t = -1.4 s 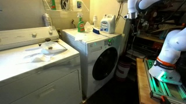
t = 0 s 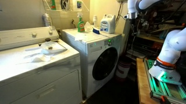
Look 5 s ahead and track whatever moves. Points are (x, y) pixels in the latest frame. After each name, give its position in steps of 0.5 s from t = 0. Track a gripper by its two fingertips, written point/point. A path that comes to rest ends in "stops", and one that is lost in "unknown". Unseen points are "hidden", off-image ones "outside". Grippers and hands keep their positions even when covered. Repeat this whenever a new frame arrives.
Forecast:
gripper: (133, 33)/(135, 36) (133, 33)/(135, 36) (132, 34)/(134, 37) (128, 40)/(128, 42) (119, 44)/(118, 45) (116, 44)/(116, 45) (114, 46)/(114, 46) (112, 47)/(112, 47) (109, 47)/(109, 47) (107, 47)/(107, 47) (106, 47)/(106, 47)

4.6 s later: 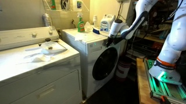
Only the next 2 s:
gripper: (107, 47)/(107, 47) (106, 47)/(106, 47) (107, 50)/(107, 50) (114, 51)/(112, 52) (118, 40)/(114, 42)

